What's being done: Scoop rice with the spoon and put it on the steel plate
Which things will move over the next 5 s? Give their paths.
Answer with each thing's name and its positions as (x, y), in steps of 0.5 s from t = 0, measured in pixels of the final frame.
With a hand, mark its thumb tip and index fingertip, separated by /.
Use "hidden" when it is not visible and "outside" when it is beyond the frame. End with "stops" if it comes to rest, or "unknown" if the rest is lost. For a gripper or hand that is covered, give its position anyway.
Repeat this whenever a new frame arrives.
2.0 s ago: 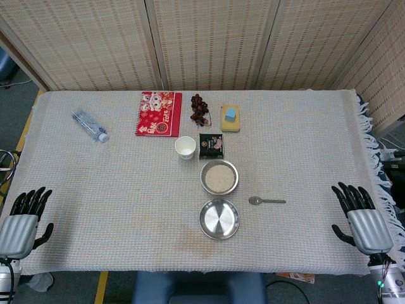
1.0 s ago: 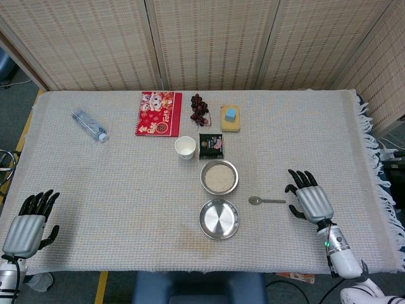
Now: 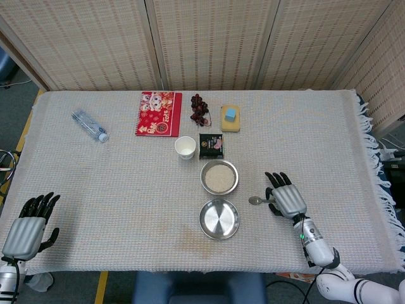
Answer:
metal spoon: (266, 201) (266, 201) (267, 201) (268, 199) (267, 198) (266, 196) (266, 193) (256, 175) (243, 169) (234, 171) (230, 175)
right robot hand: (270, 204)/(267, 198) (268, 204)/(266, 199) (267, 203)/(265, 199) (268, 202)/(266, 198) (267, 200)/(265, 196) (266, 198)/(265, 194) (266, 195)/(266, 191) (256, 178)/(253, 173) (242, 171)/(238, 166) (233, 173)/(227, 167) (229, 176)/(225, 170)

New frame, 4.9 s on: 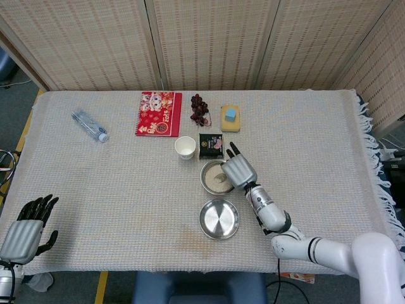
metal spoon: (230, 174) (230, 177) (240, 172) (230, 161) (217, 151) (202, 143) (196, 142) (192, 139) (193, 138) (203, 147) (224, 192)
left robot hand: (56, 231)/(58, 198) (56, 232)/(58, 198) (55, 231)/(57, 197) (53, 231)/(54, 197) (53, 232)/(54, 198) (53, 234)/(54, 199) (51, 234)/(52, 199) (50, 235)/(51, 200) (49, 236)/(49, 201) (46, 235)/(46, 200) (50, 232)/(49, 198)
right robot hand: (229, 175)/(223, 168) (231, 180)/(229, 175) (241, 174)/(240, 169) (230, 164)/(230, 159) (219, 154)/(218, 148) (203, 146)/(202, 141) (197, 144)/(194, 139) (194, 139)/(192, 134) (195, 138)/(193, 133) (203, 149)/(199, 143) (226, 193)/(221, 186)

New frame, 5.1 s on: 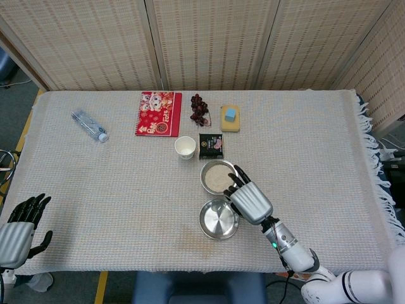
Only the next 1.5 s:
metal spoon: (229, 202) (220, 219) (218, 215) (218, 215)
right robot hand: (231, 204)/(226, 196) (220, 222)/(215, 213) (233, 222)/(215, 196) (269, 209)/(259, 175)

